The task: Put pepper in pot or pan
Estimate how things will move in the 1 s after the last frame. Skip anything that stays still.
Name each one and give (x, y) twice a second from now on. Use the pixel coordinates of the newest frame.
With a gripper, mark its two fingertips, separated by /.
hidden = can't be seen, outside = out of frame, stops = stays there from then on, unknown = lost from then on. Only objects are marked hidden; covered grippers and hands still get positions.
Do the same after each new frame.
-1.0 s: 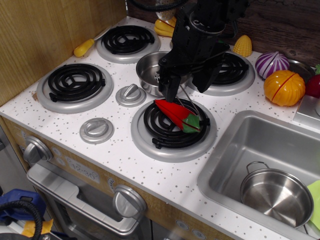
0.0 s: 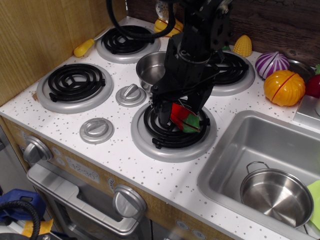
red toy pepper with green stem: (179, 116) (176, 117) (167, 107)
black robot gripper: (163, 124)/(196, 113) (164, 128)/(192, 118) (159, 121)/(183, 111)

